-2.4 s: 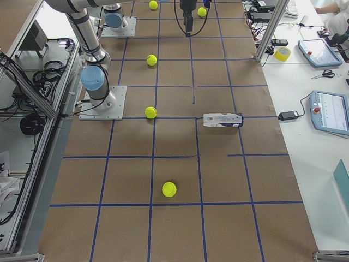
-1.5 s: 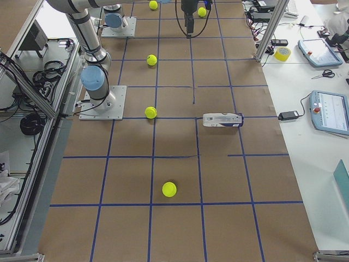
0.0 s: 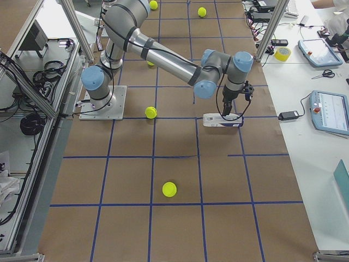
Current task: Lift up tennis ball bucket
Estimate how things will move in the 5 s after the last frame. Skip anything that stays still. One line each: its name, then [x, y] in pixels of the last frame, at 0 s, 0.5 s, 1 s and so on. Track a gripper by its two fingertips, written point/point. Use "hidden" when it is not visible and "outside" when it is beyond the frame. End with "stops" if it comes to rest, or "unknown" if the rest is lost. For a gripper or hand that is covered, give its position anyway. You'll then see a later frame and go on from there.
white tennis ball can: [222, 120] [222, 120] [222, 120] [222, 120] [222, 119] [223, 114] [222, 98] [216, 77] [209, 57] [204, 50] [200, 50]
robot's right gripper: [224, 102]/[224, 115] [226, 110]/[225, 123] [223, 113]/[224, 126] [220, 114]/[221, 127] [220, 115]/[221, 128] [219, 115]/[221, 125] [219, 96]/[223, 105] [211, 69]/[219, 75] [204, 54]/[213, 56] [195, 49]/[205, 48] [192, 53]/[201, 52]

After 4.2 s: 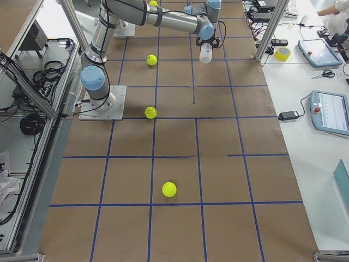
white tennis ball can: [207, 50] [203, 50] [198, 50] [195, 50] stops
robot's left gripper: outside outside outside outside outside outside outside [192, 2]/[194, 5] [196, 14]/[198, 15] [197, 21]/[199, 21] [198, 30]/[201, 29]
robot's right gripper: [200, 51]/[210, 52] [194, 51]/[203, 50] [191, 53]/[200, 52] [190, 52]/[200, 51] [191, 47]/[203, 47] [195, 41]/[209, 44] [190, 34]/[203, 41] [186, 32]/[196, 42] [188, 26]/[192, 36] [195, 22]/[196, 32] [189, 24]/[189, 35]

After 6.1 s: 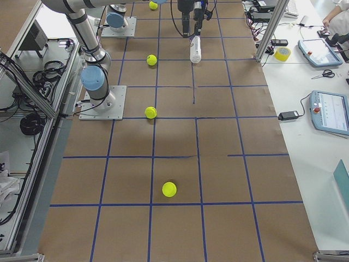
white tennis ball can: [195, 50] [195, 50] [199, 45] [205, 37] [209, 29] [212, 24] [212, 27] [211, 29] stops
robot's left gripper: [196, 38]/[198, 36] [195, 39]/[198, 37] [196, 40]/[197, 40] [206, 31]/[206, 31] [214, 17]/[214, 17] [215, 15]/[215, 15] [215, 22]/[215, 22] [212, 23]/[213, 27] [210, 13]/[211, 21] outside/[206, 4] outside

